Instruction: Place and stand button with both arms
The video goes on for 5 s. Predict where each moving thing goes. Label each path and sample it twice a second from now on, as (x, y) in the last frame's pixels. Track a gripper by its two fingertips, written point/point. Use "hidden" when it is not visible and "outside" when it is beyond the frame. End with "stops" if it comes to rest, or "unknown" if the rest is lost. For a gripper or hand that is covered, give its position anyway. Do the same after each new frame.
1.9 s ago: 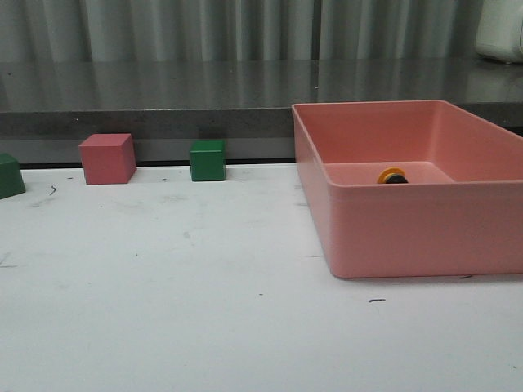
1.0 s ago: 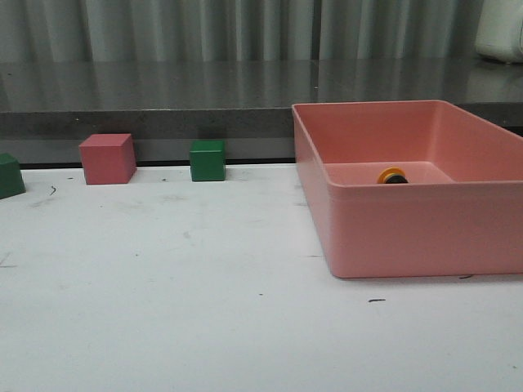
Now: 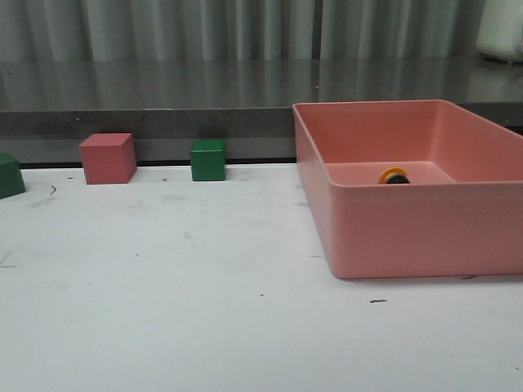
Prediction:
yellow-capped push button: (399, 193) (399, 193) (399, 193) (399, 193) (399, 193) (401, 176) (403, 159) (404, 139) (299, 89) (167, 157) (155, 220)
robot's right gripper: outside outside outside outside (403, 122)/(460, 129) (378, 172)/(429, 179) (389, 197)/(421, 201) (378, 142)/(409, 146) (291, 72)/(325, 78) (98, 167)/(143, 173) (133, 223)/(172, 228)

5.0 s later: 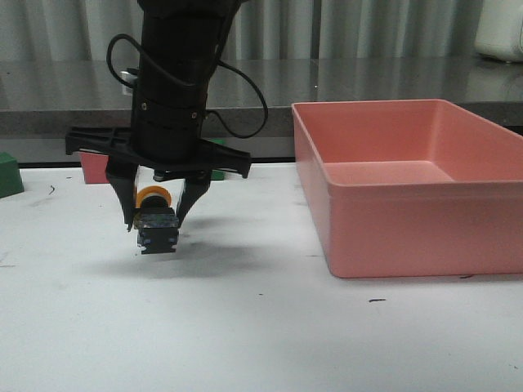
yellow-capped push button: (155, 220) (157, 242) stops
robot's left gripper: outside outside outside outside outside outside outside outside outside outside outside/(34, 71)
robot's right gripper: (132, 223)/(172, 227) (136, 245)/(174, 249) (123, 198)/(168, 201) (155, 144)/(155, 144) (248, 21)/(248, 21) outside outside outside outside stops

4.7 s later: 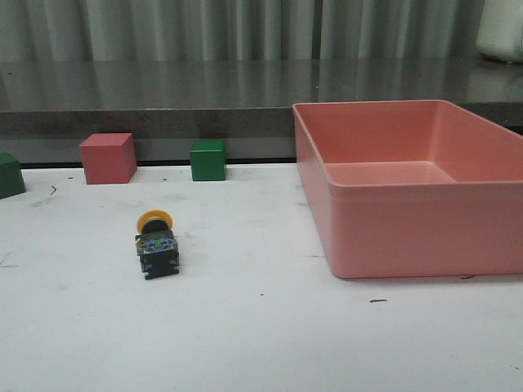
yellow-capped push button: (155, 244) (155, 244) (155, 244) (155, 244) (155, 245) (148, 240) (113, 207) (55, 166) (3, 155) (24, 193) (41, 230)
robot's left gripper: outside (64, 121)/(124, 111) (112, 199)/(170, 178) (138, 247)/(192, 230) (141, 257)/(192, 241) (142, 257)/(171, 250) (123, 214)/(151, 210) (50, 149)/(79, 148) outside/(21, 151) (33, 241)/(59, 243) (48, 237)/(73, 239)

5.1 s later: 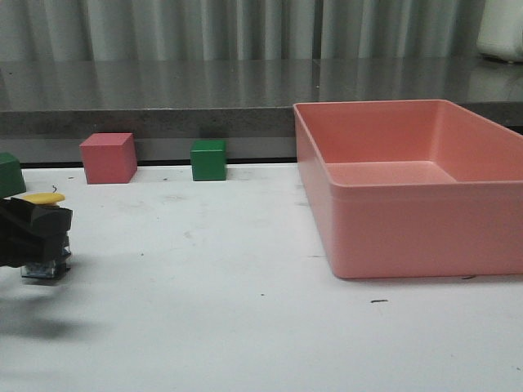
robot's left gripper: (48, 238)/(75, 240) (42, 236)/(92, 243) (27, 183)/(80, 187) outside outside outside outside outside outside outside outside

